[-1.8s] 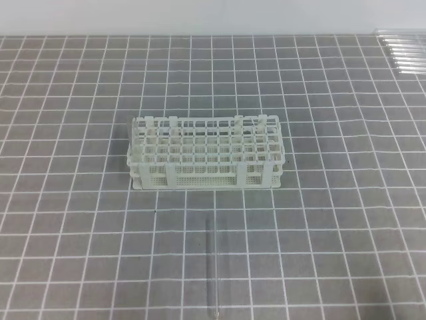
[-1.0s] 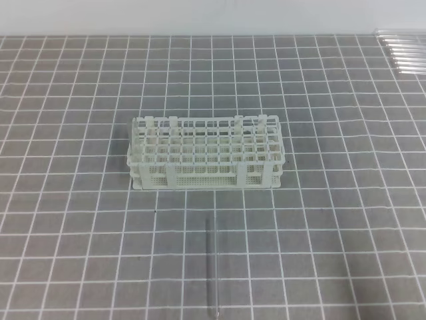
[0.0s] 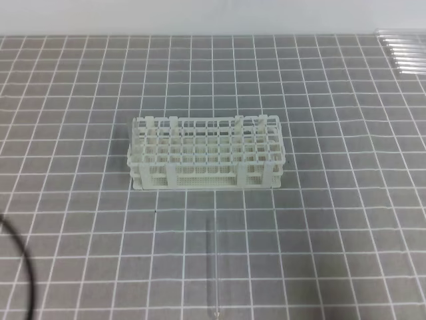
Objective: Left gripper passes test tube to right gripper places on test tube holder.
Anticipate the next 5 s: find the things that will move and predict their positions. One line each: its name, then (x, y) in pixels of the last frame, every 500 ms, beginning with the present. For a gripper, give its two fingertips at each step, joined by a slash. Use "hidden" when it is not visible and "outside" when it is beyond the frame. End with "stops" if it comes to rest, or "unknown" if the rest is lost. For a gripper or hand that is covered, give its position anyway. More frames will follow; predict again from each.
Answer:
clear glass test tube: (212, 264) (212, 264) (212, 264) (212, 264) (212, 264) (212, 264) (214, 263) (221, 241) (193, 205) (168, 175) (170, 169)
left gripper: outside outside (193, 245)/(228, 260) (188, 252)/(245, 281) (193, 272)/(236, 291) (194, 281)/(225, 293) (197, 284)/(215, 293) (206, 261)/(219, 267) (184, 224)/(199, 232) (165, 194)/(182, 203) (168, 186)/(185, 195)
right gripper: outside outside outside outside outside outside outside (421, 276)/(422, 263) (364, 244)/(365, 230) (310, 213)/(312, 198) (289, 196)/(294, 180)

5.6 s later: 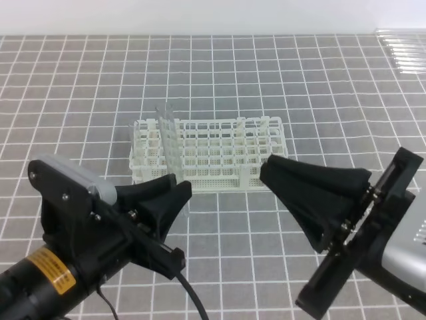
clear glass test tube: (173, 162) (176, 169) (177, 171) (178, 169) (178, 166) (179, 164) (180, 164) (187, 168) (197, 172) (196, 180) (195, 181)
left gripper: (172, 177)/(188, 186) (173, 186)/(189, 196) (173, 189)/(190, 199) (174, 187)/(190, 197) (175, 184)/(190, 194) (175, 182)/(191, 192) (175, 181)/(193, 193) (143, 199)/(166, 218) (87, 245)/(98, 259) (61, 289)/(73, 305) (73, 300)/(84, 314)
right gripper: (262, 175)/(272, 159) (199, 173)/(228, 145) (166, 157)/(204, 129) (158, 143)/(192, 122) (153, 137)/(180, 122) (153, 130)/(172, 121) (154, 129)/(171, 122) (159, 133)/(175, 124) (165, 137)/(182, 127) (164, 144)/(180, 134) (163, 146)/(179, 136)

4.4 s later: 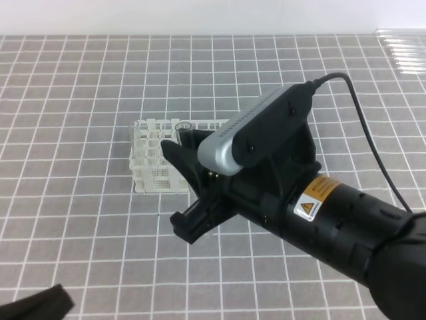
clear glass test tube: (196, 179) (195, 181) (198, 175) (200, 143) (162, 120) (157, 123) (151, 125) (150, 126) (150, 126) (150, 129) (150, 135)
left gripper: (59, 287)/(71, 303) (70, 298)/(82, 313) (80, 307)/(91, 319) stops
right gripper: (164, 144)/(180, 134) (163, 146)/(180, 135) (166, 140)/(183, 130) (171, 106)/(188, 97) (138, 84)/(153, 76) (134, 88)/(149, 81) (131, 93)/(145, 86) (130, 93)/(144, 87) (130, 93)/(144, 87) (130, 97)/(144, 91) (131, 102)/(146, 95)

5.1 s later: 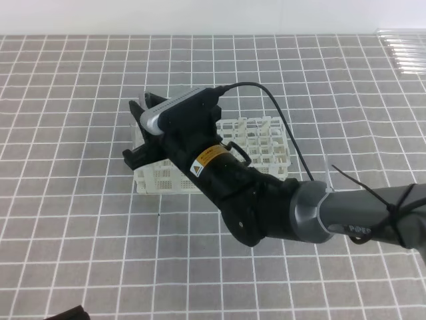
clear glass test tube: (150, 137) (151, 144) (151, 150) stops
left gripper: (80, 307)/(91, 319) (80, 307)/(91, 319) (80, 307)/(91, 319) (80, 307)/(91, 319) (80, 307)/(91, 319) (80, 307)/(91, 319) (80, 307)/(91, 319) (80, 307)/(91, 319) (80, 307)/(90, 319) (79, 306)/(90, 319) (7, 252)/(21, 262)
right gripper: (131, 103)/(148, 95) (151, 103)/(164, 95) (172, 103)/(180, 95) outside outside outside outside outside outside outside outside

